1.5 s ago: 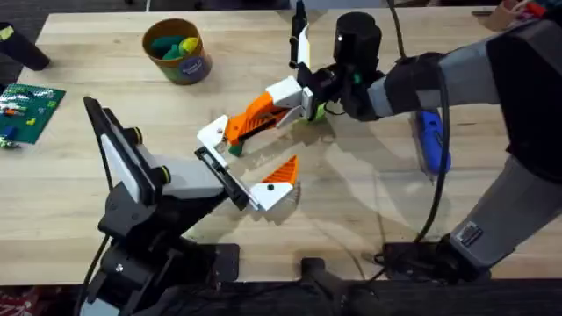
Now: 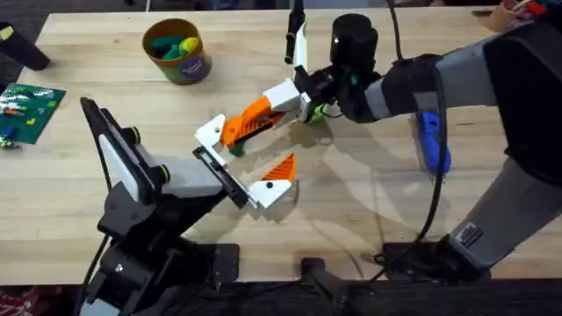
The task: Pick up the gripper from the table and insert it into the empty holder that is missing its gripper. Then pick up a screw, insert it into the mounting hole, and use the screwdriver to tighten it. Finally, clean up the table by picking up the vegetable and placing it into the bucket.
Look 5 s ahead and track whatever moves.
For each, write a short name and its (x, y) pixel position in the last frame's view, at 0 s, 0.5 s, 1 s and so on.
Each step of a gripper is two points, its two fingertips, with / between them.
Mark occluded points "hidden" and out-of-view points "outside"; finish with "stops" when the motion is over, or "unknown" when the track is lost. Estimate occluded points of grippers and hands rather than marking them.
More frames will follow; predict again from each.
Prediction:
robot's right gripper: (248, 122)/(248, 122) (244, 128)/(244, 128) (240, 124)/(240, 124) (236, 120)/(236, 120) (231, 121)/(231, 121) (229, 119)/(229, 119) (229, 119)/(229, 119) (229, 119)/(229, 119) (229, 119)/(229, 119) (226, 116)/(229, 123) (219, 111)/(228, 131)

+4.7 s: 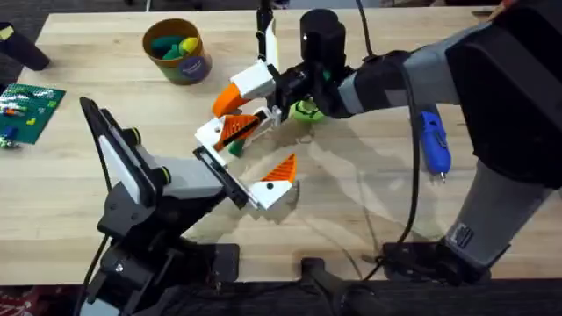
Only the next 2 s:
robot's right gripper: (218, 112)/(228, 132) (224, 106)/(231, 125) (247, 54)/(258, 77) (293, 50)/(324, 52) (330, 58)/(370, 36)

